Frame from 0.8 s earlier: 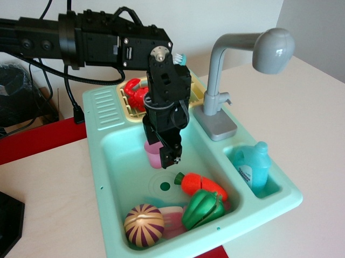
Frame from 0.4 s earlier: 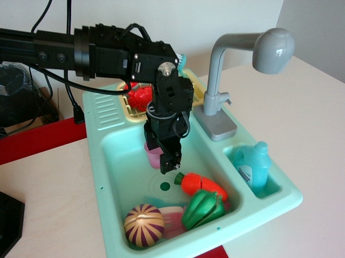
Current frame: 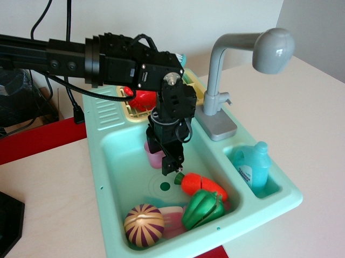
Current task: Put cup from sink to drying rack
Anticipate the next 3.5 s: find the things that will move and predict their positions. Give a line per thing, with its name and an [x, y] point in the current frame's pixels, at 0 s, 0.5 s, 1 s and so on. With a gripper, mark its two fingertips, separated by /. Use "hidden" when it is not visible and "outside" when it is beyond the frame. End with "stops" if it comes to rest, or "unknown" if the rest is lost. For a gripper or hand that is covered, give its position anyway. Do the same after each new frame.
pink plastic cup: [156, 153] [154, 155] [153, 131] [147, 102] [134, 87] [139, 89] [150, 98] [146, 100]
black robot gripper: [165, 175]/[154, 153] [159, 173]/[151, 155] [157, 146]/[150, 130] [151, 115]/[145, 100] [138, 99]/[133, 86] [142, 100]/[137, 88] [153, 108]/[148, 95] [150, 107]/[142, 92]

